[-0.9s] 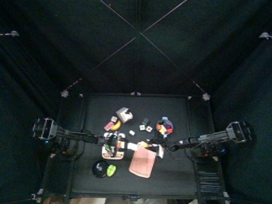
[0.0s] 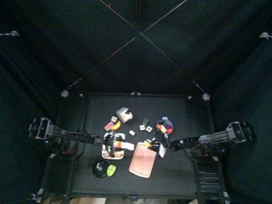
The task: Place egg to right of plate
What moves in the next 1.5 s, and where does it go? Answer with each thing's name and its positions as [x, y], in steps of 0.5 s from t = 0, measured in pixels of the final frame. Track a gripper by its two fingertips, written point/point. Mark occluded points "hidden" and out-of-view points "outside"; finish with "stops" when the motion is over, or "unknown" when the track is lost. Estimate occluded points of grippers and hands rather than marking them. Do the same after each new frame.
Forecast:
yellow egg piece: [147, 144] [156, 149] [161, 155] [166, 155]
right gripper: [147, 147]/[150, 142] [156, 152]/[159, 148] [160, 157]/[163, 153] [164, 155]/[169, 153]

